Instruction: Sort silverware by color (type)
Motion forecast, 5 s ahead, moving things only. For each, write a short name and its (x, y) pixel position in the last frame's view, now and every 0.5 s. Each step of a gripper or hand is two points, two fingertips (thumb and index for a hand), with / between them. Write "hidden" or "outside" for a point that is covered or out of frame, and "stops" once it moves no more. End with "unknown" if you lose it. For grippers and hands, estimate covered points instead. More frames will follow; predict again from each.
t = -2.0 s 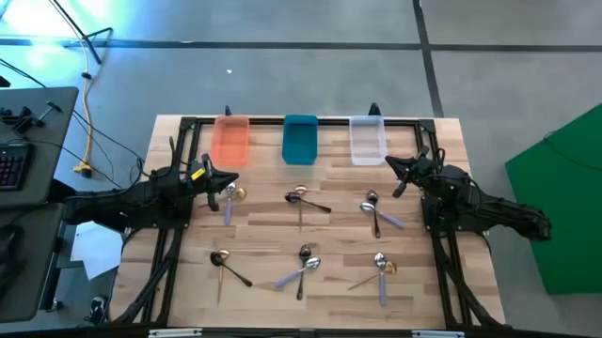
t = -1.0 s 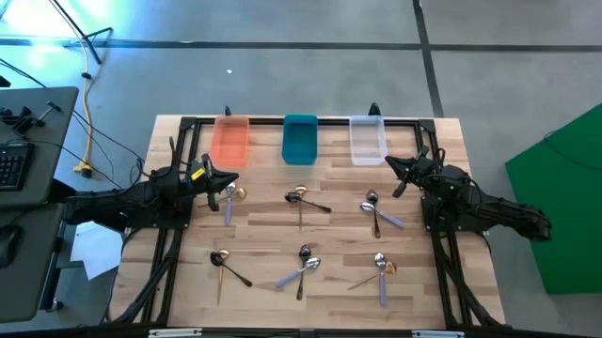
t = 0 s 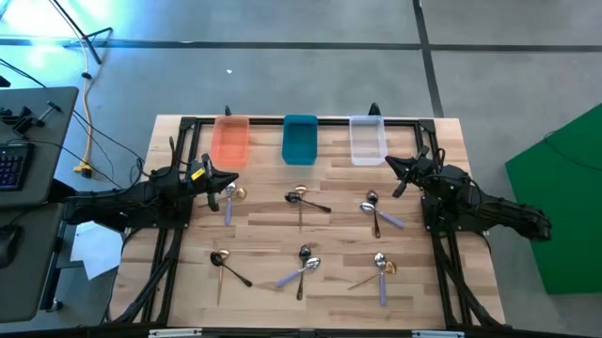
robot's right gripper: (386, 157)/(386, 157) (386, 157)/(386, 157) (388, 154)/(388, 154) (391, 156)/(391, 156) (390, 159)/(390, 159) (394, 147)/(394, 147) (390, 152)/(390, 152) (385, 159)/(385, 159) (376, 172)/(376, 172) (372, 193)/(372, 193) (384, 219)/(388, 210)

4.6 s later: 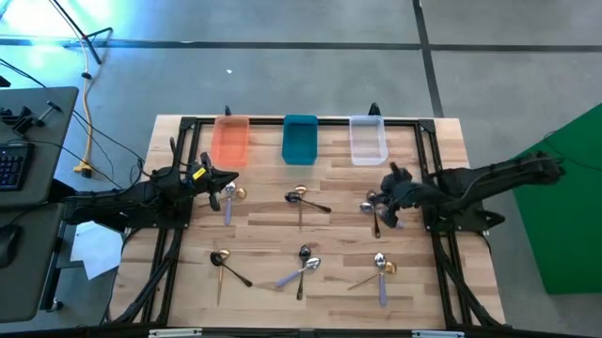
lavender-handled silver spoon: (382, 215) (382, 215) (382, 215) (383, 214) (378, 208) (372, 176) (371, 141) (368, 142) stops
robot's right gripper: (375, 199)/(375, 199) (383, 219)/(388, 209) (384, 219)/(388, 210) (386, 215)/(387, 213) (380, 212)/(381, 210) (369, 177)/(370, 175) (368, 139)/(370, 138) (365, 144)/(366, 143) (365, 145)/(368, 144) (365, 147)/(370, 144) (368, 135)/(369, 135)

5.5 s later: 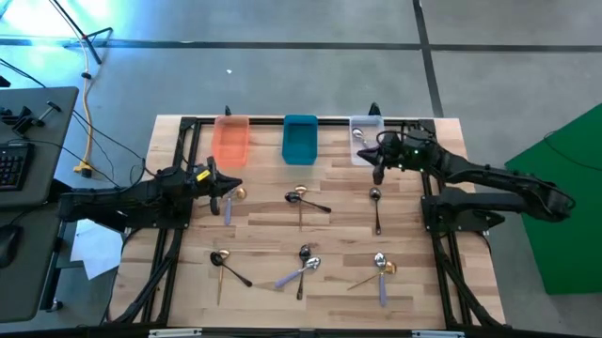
black spoon: (230, 269) (230, 269) (230, 269) (231, 268) (231, 268) (232, 268) (235, 220) (238, 161) (232, 143) stops
robot's left gripper: (242, 182)/(242, 182) (255, 207)/(255, 207) (256, 245)/(256, 245) (234, 266)/(231, 275) (230, 264)/(228, 270) (227, 266)/(227, 266) (246, 236)/(246, 236) (238, 159)/(238, 159) (232, 141)/(232, 141) stops
robot's right gripper: (358, 152)/(358, 152) (356, 159)/(356, 159) (355, 166)/(355, 166) stops

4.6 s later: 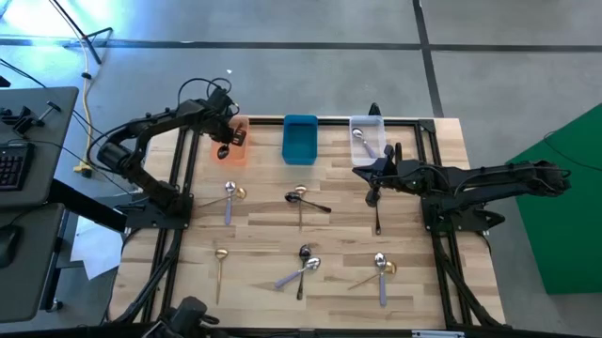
robot's left gripper: (230, 140)/(230, 140) (233, 141)/(233, 141) (229, 134)/(234, 136) (242, 149)/(244, 152) (256, 177)/(256, 179) stops
robot's right gripper: (353, 170)/(353, 169) (353, 170)/(353, 169) (353, 172)/(353, 171) (339, 194)/(340, 190) (324, 216)/(325, 207) (322, 205)/(324, 196) (313, 209)/(316, 201) (322, 222)/(324, 210) (363, 270)/(360, 257) (373, 285)/(370, 271) (375, 282)/(373, 272)

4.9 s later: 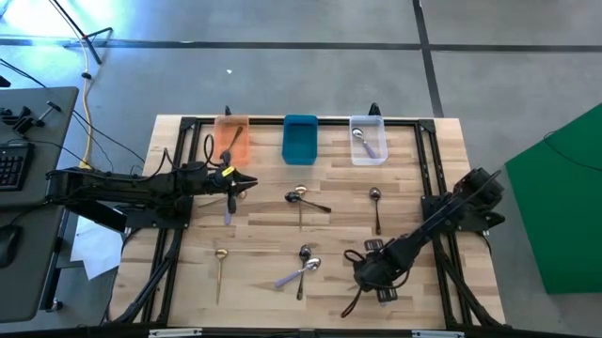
hand on the right: outside outside outside (573, 119)/(563, 119) (525, 73)/(516, 76) (466, 15)/(457, 22) (428, 13)/(426, 18) (439, 8)/(444, 9) outside outside outside
robot's left gripper: (258, 180)/(258, 183) (257, 181)/(258, 183) (257, 181)/(258, 184) (257, 181)/(258, 184) (257, 179)/(258, 181) (252, 163)/(253, 165) (249, 157)/(250, 159) stops
robot's right gripper: (375, 283)/(373, 272) (374, 276)/(372, 269) (369, 268)/(369, 268) (361, 260)/(360, 259) (317, 206)/(317, 205) (301, 140)/(301, 140) (292, 141)/(292, 141) (298, 140)/(299, 140) (303, 136)/(303, 136) (303, 139)/(304, 139) (300, 145)/(303, 144)

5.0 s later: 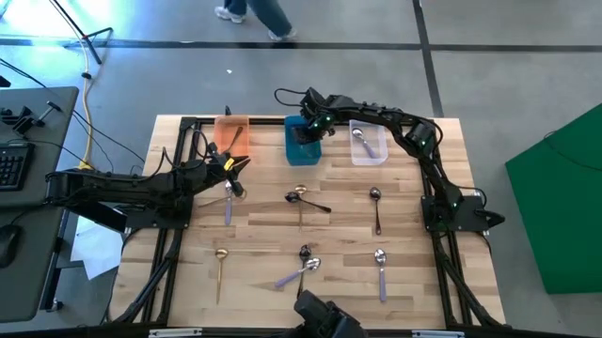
black spoon: (308, 202) (308, 202) (308, 202) (308, 202) (308, 202) (308, 202) (308, 202) (308, 202) (308, 200) (310, 190) (311, 180)
robot's left gripper: (249, 157)/(250, 159) (250, 159)/(251, 161) (253, 163)/(254, 165) (274, 175)/(275, 175) (286, 189)/(286, 189) (281, 194)/(281, 194) stops
robot's right gripper: (300, 145)/(303, 144) (298, 133)/(299, 132) (308, 152)/(308, 152) (322, 152)/(322, 152) (333, 168)/(333, 168) (330, 190)/(331, 185) (321, 201)/(323, 192) (306, 207)/(308, 197) (306, 202)/(307, 198) (305, 196)/(305, 196) (308, 181)/(308, 181)

